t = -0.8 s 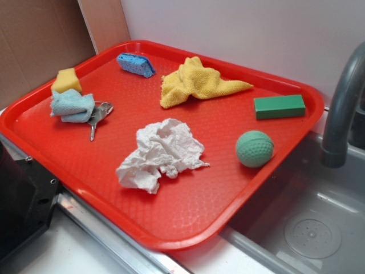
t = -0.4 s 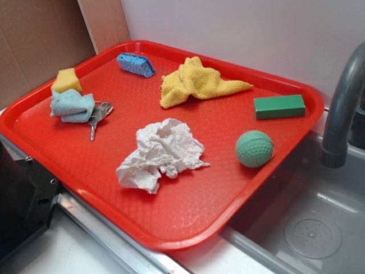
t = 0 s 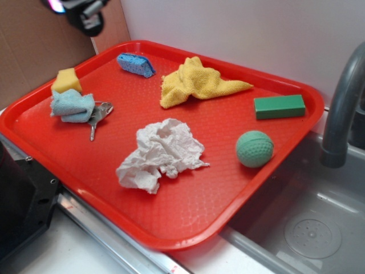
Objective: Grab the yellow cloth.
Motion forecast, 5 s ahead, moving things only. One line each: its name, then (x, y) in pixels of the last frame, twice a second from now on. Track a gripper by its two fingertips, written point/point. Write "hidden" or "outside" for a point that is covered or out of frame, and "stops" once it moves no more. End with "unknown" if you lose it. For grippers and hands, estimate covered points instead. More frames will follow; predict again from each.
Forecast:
yellow cloth: (198, 83) (198, 84) (199, 85) (200, 86) (200, 87) (197, 87) (192, 87) (188, 86) (186, 86) (186, 85) (174, 80)
robot's right gripper: (68, 15)/(93, 31) (145, 45)/(166, 63) (164, 69)/(184, 89) (176, 80)/(195, 99) (181, 88)/(193, 100) (183, 92)/(190, 99) (178, 89)/(185, 95) (167, 61)/(193, 68) (178, 72)/(209, 78) (186, 76)/(202, 80) (187, 80)/(196, 83)

